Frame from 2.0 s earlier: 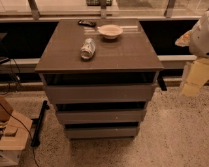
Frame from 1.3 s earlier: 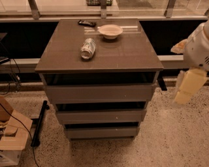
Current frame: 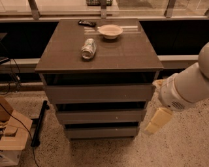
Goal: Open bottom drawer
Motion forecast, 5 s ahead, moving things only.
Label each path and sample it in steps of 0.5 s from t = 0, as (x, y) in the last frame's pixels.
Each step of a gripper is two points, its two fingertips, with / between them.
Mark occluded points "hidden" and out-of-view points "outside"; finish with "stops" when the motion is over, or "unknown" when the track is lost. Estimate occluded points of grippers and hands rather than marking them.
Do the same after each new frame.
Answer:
robot gripper with yellow fingers: (146, 133)/(153, 83) (134, 134)/(147, 89) (129, 134)/(145, 94) (125, 135)/(142, 99) (121, 141)/(137, 106) (121, 142)/(136, 111) (123, 141)/(136, 115) (123, 141)/(135, 118) (122, 142)/(135, 120) (120, 143)/(135, 123) (117, 141)/(133, 123)

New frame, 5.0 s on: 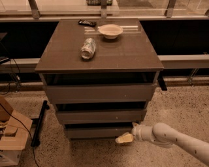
grey bottom drawer: (102, 131) (102, 131) (102, 131) (102, 131) (102, 132) (102, 133) (102, 135) (102, 137) (102, 137) (102, 139) (102, 142)
robot gripper with yellow fingers: (117, 141)/(133, 123) (116, 141)/(132, 125) (115, 139)/(131, 125) (113, 135)/(128, 124) (114, 135)/(127, 125) (116, 135)/(126, 128) (117, 136)/(125, 130) (112, 139)/(122, 131) (110, 143)/(120, 134) (111, 148)/(120, 139) (112, 152)/(118, 144)

